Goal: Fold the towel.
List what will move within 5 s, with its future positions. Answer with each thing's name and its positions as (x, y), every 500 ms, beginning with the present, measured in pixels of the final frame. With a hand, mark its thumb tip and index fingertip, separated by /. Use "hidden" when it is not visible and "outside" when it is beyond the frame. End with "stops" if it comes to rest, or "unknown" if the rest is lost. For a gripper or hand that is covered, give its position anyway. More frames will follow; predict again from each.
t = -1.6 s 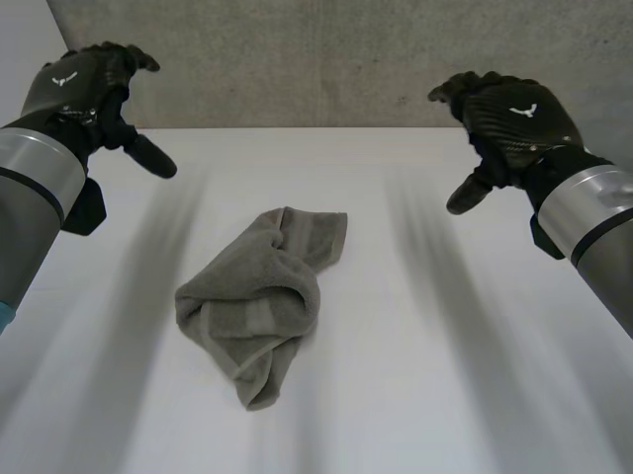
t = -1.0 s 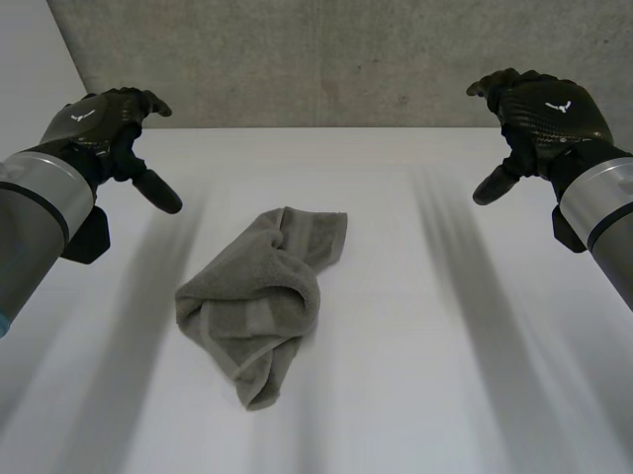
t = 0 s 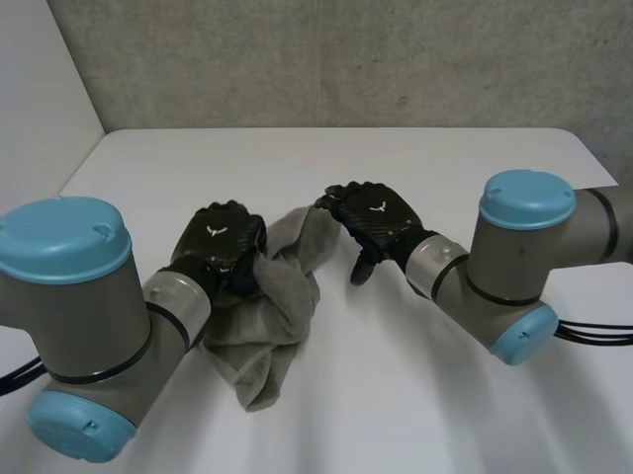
gray towel: (261, 295) (287, 312) (313, 329) (339, 347) (339, 347) (342, 299) (352, 124) (343, 224) (336, 284) (331, 286) (327, 287)
left hand: (251, 286)/(262, 248) (244, 299)/(262, 243) (236, 311)/(262, 237) (228, 324)/(262, 232) (288, 320)/(318, 221) (282, 301)/(301, 264) (220, 99)/(241, 51) (246, 231)/(276, 185) (261, 314)/(293, 263) (261, 324)/(282, 258) (261, 335)/(272, 252)
right hand: (355, 280)/(316, 205) (367, 288)/(325, 213) (379, 295)/(334, 220) (391, 302)/(343, 227) (386, 332)/(339, 269) (388, 238)/(366, 201) (438, 108)/(418, 44) (426, 227)/(408, 193) (417, 304)/(398, 282) (411, 317)/(390, 282) (404, 329)/(381, 282)

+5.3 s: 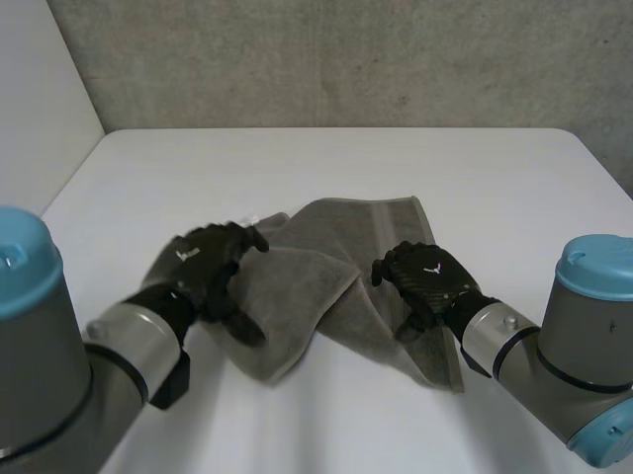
gray towel: (324, 288) (326, 288) (328, 288) (329, 287) (330, 284) (343, 186) (332, 223) (318, 298) (318, 304) stops
left hand: (261, 341)/(265, 249) (253, 333)/(252, 252) (244, 325)/(239, 255) (235, 317)/(226, 259) (228, 286)/(226, 245) (227, 173)/(229, 132) (227, 214)/(234, 172) (203, 304)/(219, 242) (197, 365)/(222, 273) (201, 382)/(226, 297) (196, 358)/(216, 299)
right hand: (401, 337)/(376, 282) (394, 332)/(372, 273) (388, 327)/(367, 263) (382, 322)/(363, 254) (368, 282)/(353, 244) (406, 130)/(394, 105) (410, 169)/(389, 139) (389, 290)/(356, 225) (401, 339)/(368, 253) (408, 352)/(380, 283) (402, 347)/(378, 304)

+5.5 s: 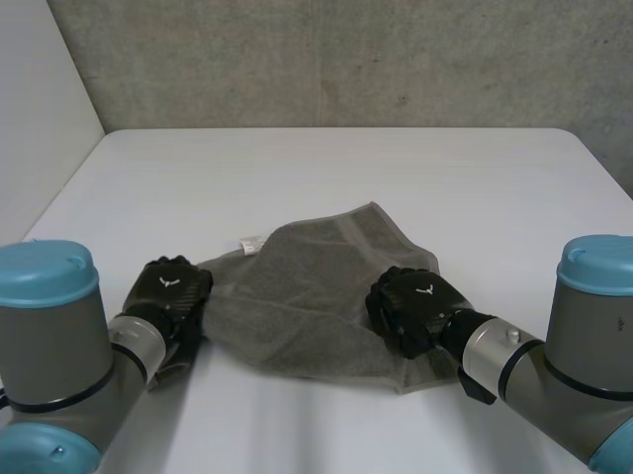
gray towel: (315, 305) (314, 309) (313, 307) (309, 293) (309, 198) (312, 236) (313, 297) (314, 293) (314, 290) (313, 286) (312, 285)
left hand: (191, 334)/(207, 301) (182, 336)/(197, 298) (179, 338)/(192, 299) (189, 311)/(202, 276) (189, 204)/(205, 166) (198, 271)/(225, 212) (198, 350)/(231, 280) (182, 350)/(213, 277) (167, 349)/(195, 275) (161, 320)/(181, 276) (181, 293)/(197, 265)
right hand: (397, 342)/(377, 325) (404, 370)/(368, 330) (407, 359)/(374, 324) (411, 292)/(390, 271) (428, 169)/(409, 146) (421, 243)/(403, 220) (411, 327)/(393, 305) (410, 327)/(393, 305) (410, 328)/(392, 305) (408, 333)/(391, 309) (408, 337)/(391, 313)

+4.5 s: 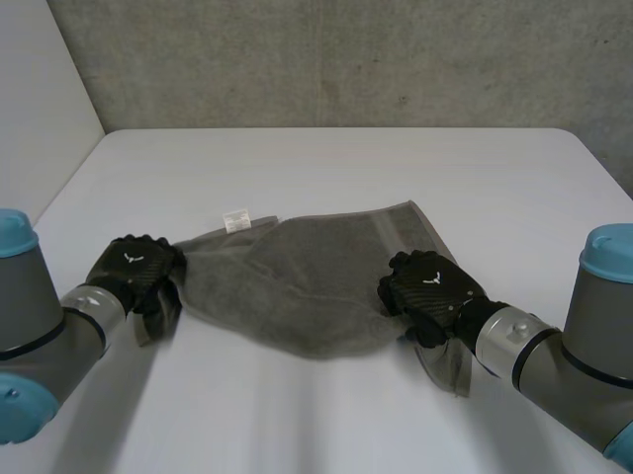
gray towel: (313, 286) (312, 285) (312, 285) (312, 285) (312, 285) (311, 283) (306, 269) (319, 277) (322, 286) (323, 287) (327, 276)
left hand: (161, 320)/(181, 276) (181, 293)/(197, 265) (175, 287)/(187, 263) (147, 285)/(164, 254) (167, 283)/(170, 255) (165, 272)/(168, 249) (168, 270)/(176, 249) (174, 276)/(184, 256) (175, 279)/(186, 260) (181, 290)/(192, 270) (158, 246)/(172, 228)
right hand: (408, 333)/(391, 309) (408, 337)/(391, 313) (412, 338)/(395, 313) (413, 339)/(392, 315) (422, 349)/(392, 311) (436, 371)/(394, 290) (421, 266)/(398, 235) (450, 261)/(418, 191) (485, 350)/(432, 282) (473, 352)/(441, 314) (477, 268)/(455, 244)

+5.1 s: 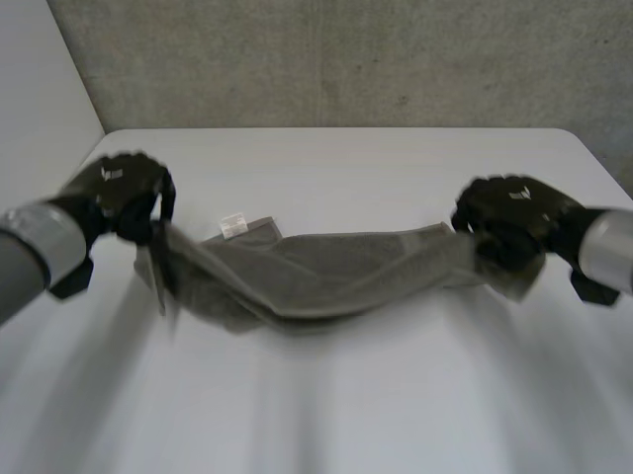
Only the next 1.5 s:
gray towel: (328, 274) (321, 69) (331, 228) (337, 277)
left hand: (152, 234)/(166, 217) outside (181, 274)/(194, 252) (173, 286)/(186, 266)
right hand: (479, 249)/(458, 226) outside (478, 274)/(460, 252) (490, 292)/(468, 272)

